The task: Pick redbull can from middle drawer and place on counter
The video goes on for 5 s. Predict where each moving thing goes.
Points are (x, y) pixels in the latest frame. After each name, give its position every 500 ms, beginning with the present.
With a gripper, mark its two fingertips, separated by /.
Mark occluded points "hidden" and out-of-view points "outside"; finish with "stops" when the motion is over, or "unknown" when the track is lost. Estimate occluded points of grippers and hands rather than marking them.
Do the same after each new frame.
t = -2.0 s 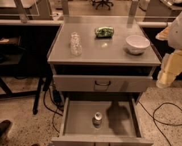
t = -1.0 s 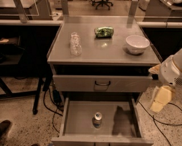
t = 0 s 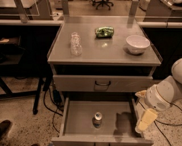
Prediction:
robot gripper: (136, 94)/(137, 131) (135, 97)/(135, 132) (133, 98)/(132, 131) (132, 99)/(129, 129) (131, 100)/(129, 131) (127, 106)/(125, 135) (122, 109)/(120, 137) (121, 110)/(119, 137) (117, 112)/(115, 137) (111, 109)/(108, 133) (108, 109)/(105, 132)

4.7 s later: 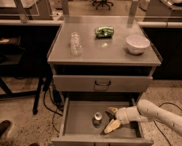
redbull can: (98, 120) (98, 120) (98, 120) (98, 120) (98, 120) (98, 120) (98, 119) (98, 118) (98, 118) (98, 118) (100, 115)
robot gripper: (108, 109)/(106, 132) (108, 110)/(105, 133) (105, 109)/(103, 132) (103, 108)/(100, 131) (102, 108)/(98, 130) (101, 109)/(97, 129) (100, 112)/(96, 125) (99, 113)/(96, 121) (99, 113)/(96, 121) (100, 113)/(96, 121) (102, 111)/(97, 119)

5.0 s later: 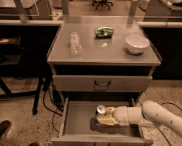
redbull can: (100, 115) (99, 112) (99, 104) (100, 96) (101, 92) (104, 84) (108, 74) (109, 65) (107, 47) (107, 45) (106, 44)
robot gripper: (102, 111)/(97, 119) (101, 107)/(96, 115) (102, 99)/(96, 107) (102, 91)/(96, 99) (104, 87)/(98, 95) (107, 79)/(101, 87) (111, 69)/(104, 78) (112, 59)/(105, 68) (110, 42)/(103, 50) (110, 39)/(103, 47) (109, 38)/(102, 46)

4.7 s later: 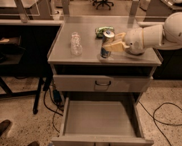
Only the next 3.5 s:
redbull can: (107, 44) (106, 43) (104, 42) (103, 42) (102, 42) (101, 43) stops
robot gripper: (110, 39)/(103, 46) (108, 38)/(102, 45) (107, 37)/(101, 44) (105, 36)/(100, 44) (104, 37)/(99, 44) (104, 38)/(98, 45) (104, 38)/(98, 45) (104, 38)/(98, 47)

